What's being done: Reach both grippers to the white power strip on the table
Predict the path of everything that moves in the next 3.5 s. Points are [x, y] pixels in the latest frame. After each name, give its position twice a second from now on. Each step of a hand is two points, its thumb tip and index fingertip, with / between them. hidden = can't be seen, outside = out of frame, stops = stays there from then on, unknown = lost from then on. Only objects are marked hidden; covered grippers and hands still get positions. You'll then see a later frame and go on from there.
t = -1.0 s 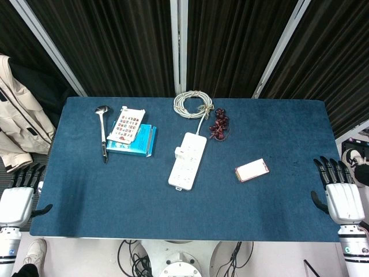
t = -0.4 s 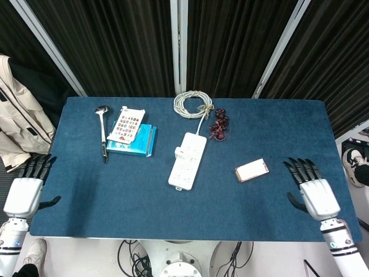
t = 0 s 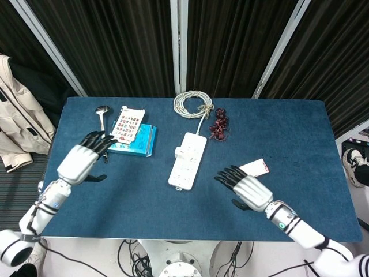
white charger plug: [180, 153] [181, 153] [181, 154] hidden hidden hidden hidden [163, 149]
left robot hand: [106, 177]/[117, 140] [154, 165]/[174, 137] [173, 165]/[193, 143] [181, 163]/[196, 150] [182, 160]/[191, 152] [182, 158]/[189, 150] [181, 153]/[188, 145] [164, 155]/[171, 146]
right robot hand: [232, 200]/[214, 178] [205, 200]/[186, 179] [199, 199]/[180, 179] [198, 198]/[180, 178] [198, 197]/[180, 178] [198, 197]/[180, 178] [199, 198]/[181, 178] [206, 196]/[188, 176]

